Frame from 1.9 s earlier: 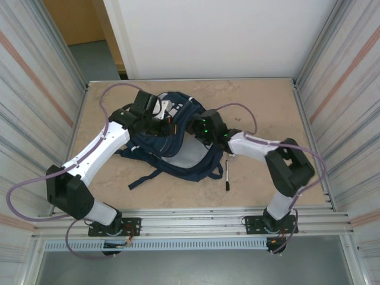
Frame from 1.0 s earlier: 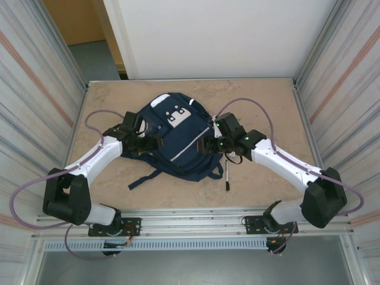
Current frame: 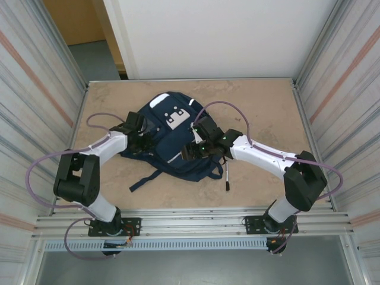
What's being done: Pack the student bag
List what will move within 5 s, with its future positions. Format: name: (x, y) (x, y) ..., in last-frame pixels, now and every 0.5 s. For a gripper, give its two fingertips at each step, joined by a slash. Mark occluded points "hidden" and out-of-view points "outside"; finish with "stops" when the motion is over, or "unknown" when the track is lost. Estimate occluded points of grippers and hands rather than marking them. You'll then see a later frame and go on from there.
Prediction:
navy blue backpack: (175, 138) (171, 147) (161, 145) (156, 146) (159, 148) stops
left gripper: (154, 145)/(151, 148) (147, 157)/(144, 160) (143, 163)/(141, 166) (141, 167)/(138, 169) (143, 169)/(140, 171) (145, 170)/(142, 172) (145, 170)/(143, 173) (144, 170)/(142, 173) stops
right gripper: (182, 153)/(184, 157) (171, 154)/(175, 158) (167, 140)/(170, 144) (155, 158)/(157, 163) (146, 174)/(148, 179) (147, 174)/(149, 178) (152, 173)/(154, 177) (163, 174)/(165, 177) (168, 180)/(170, 184) (171, 179)/(174, 183) (169, 184)/(172, 188)

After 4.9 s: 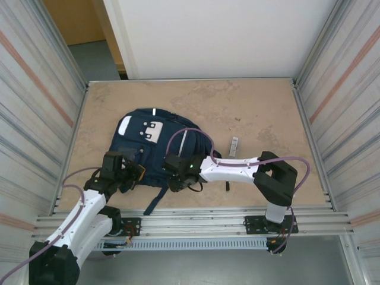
navy blue backpack: (160, 149) (160, 149) (153, 143) (152, 141) (152, 140) (152, 139) (157, 135) (165, 134) (164, 138) (162, 142) (161, 144)
left gripper: (143, 172)/(141, 175) (143, 172)/(141, 175) (135, 160)/(132, 163) (137, 159)/(135, 162) (142, 160)/(140, 163) (147, 161)/(145, 164) (144, 154)/(141, 156) (141, 129)/(129, 141) (145, 144)/(134, 155) (148, 159)/(138, 170) (142, 161)/(137, 167)
right gripper: (168, 185)/(172, 188) (172, 182)/(175, 186) (184, 165)/(186, 169) (180, 164)/(182, 168) (171, 167)/(174, 171) (163, 170)/(166, 173) (186, 150)/(193, 157) (169, 152)/(178, 161) (161, 160)/(170, 168) (153, 167)/(161, 175) (171, 168)/(178, 175)

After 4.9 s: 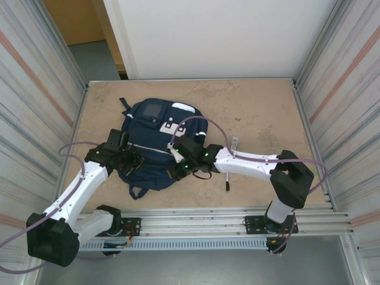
left gripper: (142, 161)/(137, 167) (142, 163)/(137, 167) (140, 164)/(137, 167) (137, 166)/(134, 169) stops
right gripper: (167, 172)/(176, 179) (183, 152)/(189, 158) (193, 140)/(199, 144) (182, 154)/(193, 157) (182, 162)/(193, 164) (182, 167)/(192, 168) (182, 170)/(192, 171) (192, 156)/(200, 162) (183, 167)/(191, 171) (180, 170)/(187, 175) (185, 163)/(190, 169)

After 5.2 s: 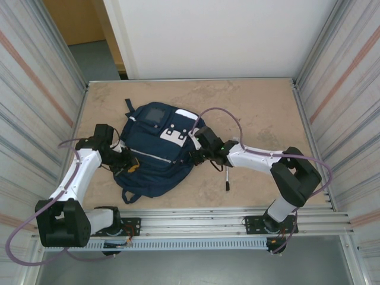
left gripper: (137, 166)/(134, 169) (138, 166)/(135, 169) (138, 166)/(135, 168) (139, 164)/(136, 167) (141, 162)/(138, 164) (146, 159)/(143, 163) (172, 155)/(168, 160) (189, 153)/(184, 156) (191, 150)/(184, 150) (187, 148)/(181, 148) (184, 148)/(179, 149)
right gripper: (189, 156)/(195, 163) (178, 173)/(185, 178) (178, 170)/(182, 175) (185, 159)/(189, 168) (190, 149)/(196, 158) (193, 145)/(199, 153) (202, 141)/(205, 148) (208, 143)/(210, 149) (208, 147)/(211, 154) (201, 152)/(206, 159) (192, 159)/(199, 165)

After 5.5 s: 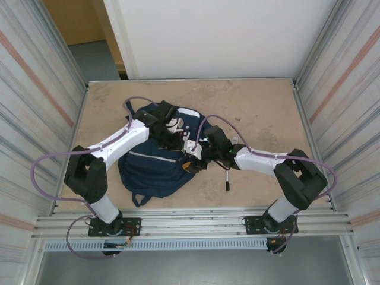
left gripper: (180, 148)/(178, 150) (181, 151)/(178, 153) (181, 153)/(178, 154) (182, 153)/(179, 155) (182, 154)/(179, 156) (186, 150)/(180, 154) (186, 149)/(180, 156) (180, 157)/(179, 162) (188, 160)/(186, 165) (195, 163)/(192, 168) (194, 164)/(191, 169)
right gripper: (183, 166)/(192, 172) (184, 167)/(189, 156) (185, 170)/(186, 159) (184, 169)/(186, 163) (179, 179)/(181, 175) (171, 185)/(176, 178) (178, 174)/(182, 171) (190, 154)/(192, 160) (187, 156)/(192, 163) (184, 158)/(192, 167) (182, 159)/(192, 170)

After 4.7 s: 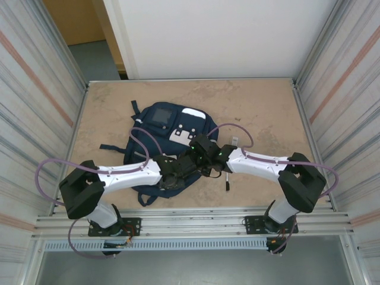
navy blue backpack: (169, 149) (168, 149) (167, 149) (167, 149) (167, 149) (164, 148) (163, 148) stops
left gripper: (198, 164)/(194, 169) (187, 168)/(183, 173) (175, 175)/(172, 180) (176, 177)/(173, 181) (178, 178)/(175, 180) (178, 175)/(176, 179) (168, 178)/(164, 183) (164, 180)/(161, 183) (166, 178)/(163, 180) (167, 173)/(165, 177) (164, 171)/(159, 177)
right gripper: (182, 159)/(192, 168) (179, 161)/(191, 171) (178, 164)/(187, 171) (180, 165)/(186, 170) (180, 164)/(186, 169) (175, 164)/(181, 170) (170, 161)/(182, 170) (166, 161)/(184, 172) (166, 163)/(175, 169) (166, 158)/(172, 164) (164, 158)/(171, 163)

